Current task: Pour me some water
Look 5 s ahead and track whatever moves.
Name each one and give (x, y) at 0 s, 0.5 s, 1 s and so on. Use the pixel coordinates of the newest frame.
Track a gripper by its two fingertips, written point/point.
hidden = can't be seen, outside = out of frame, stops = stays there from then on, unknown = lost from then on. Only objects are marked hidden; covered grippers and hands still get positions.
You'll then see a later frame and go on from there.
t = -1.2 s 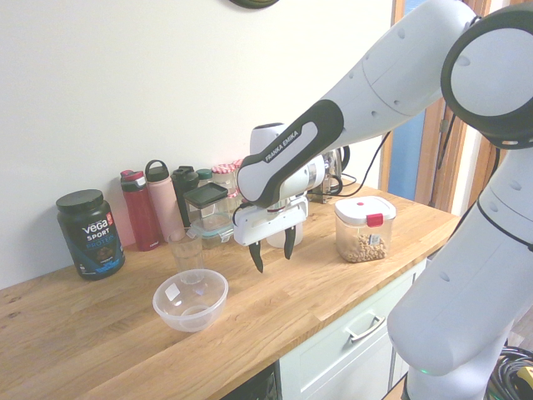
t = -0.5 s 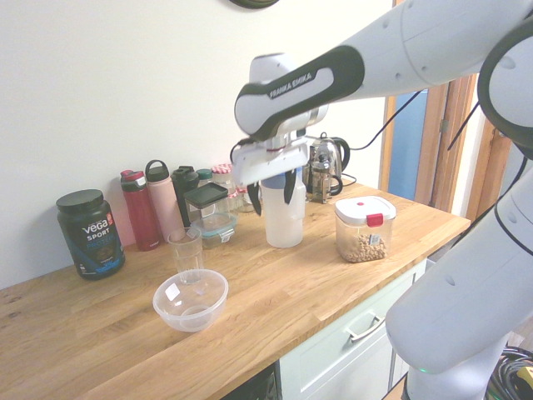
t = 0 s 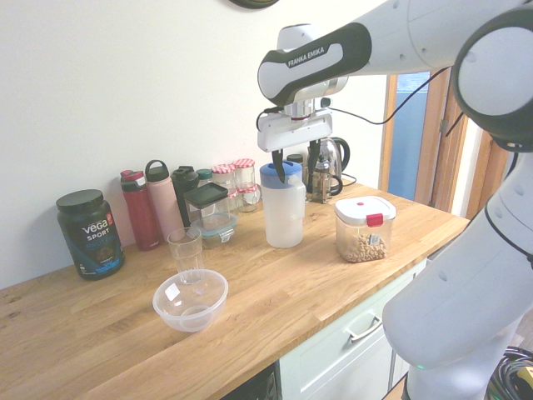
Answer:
translucent pitcher with blue lid: (283, 205) (283, 205) (283, 205) (284, 204) (284, 203) (286, 191) (265, 183) (241, 192) (227, 199) (225, 204) (228, 208)
robot gripper: (283, 183)/(311, 173) (284, 193)/(311, 183) (284, 203)/(310, 193) (291, 201)/(307, 193) (294, 200)/(305, 194) (299, 187)/(308, 183) (286, 177)/(291, 173) (267, 182)/(270, 177) (249, 184)/(251, 179) (243, 185)/(244, 180) (242, 187)/(243, 182)

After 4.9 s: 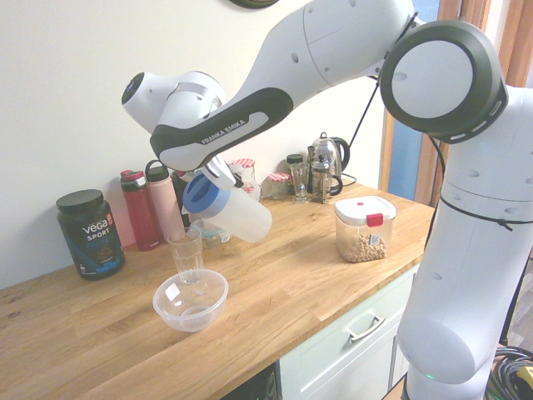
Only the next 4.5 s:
translucent pitcher with blue lid: (227, 208) (229, 210) (227, 209) (227, 209) (227, 208) (233, 195) (256, 181) (268, 186) (275, 192) (279, 199)
robot gripper: (242, 187)/(242, 182) (241, 189)/(241, 184) (237, 188)/(238, 183) (238, 187)/(238, 182) (239, 186)/(240, 181) (248, 176)/(250, 172) (273, 168)/(278, 164) (284, 178)/(290, 174) (288, 189)/(296, 184) (291, 197)/(300, 192)

